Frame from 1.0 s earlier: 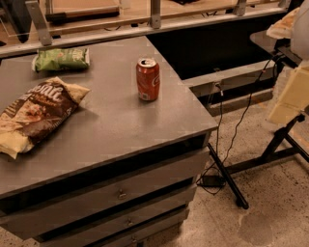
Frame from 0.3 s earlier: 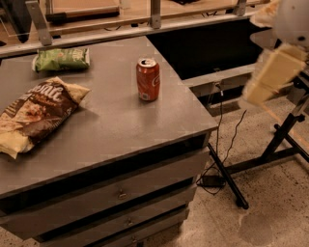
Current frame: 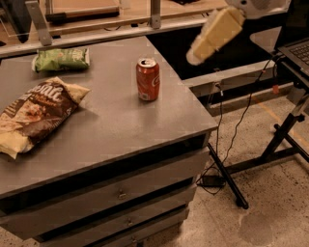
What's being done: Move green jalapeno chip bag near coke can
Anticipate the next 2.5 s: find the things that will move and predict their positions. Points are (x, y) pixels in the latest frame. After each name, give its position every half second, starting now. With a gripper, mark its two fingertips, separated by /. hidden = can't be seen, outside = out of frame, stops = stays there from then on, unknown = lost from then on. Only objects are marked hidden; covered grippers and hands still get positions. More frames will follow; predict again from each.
robot gripper with yellow padded fingers: (192, 61)/(205, 0) (157, 37)/(168, 0) (132, 32)/(138, 0) (126, 35)/(130, 0) (119, 38)/(122, 0) (130, 47)/(130, 4)

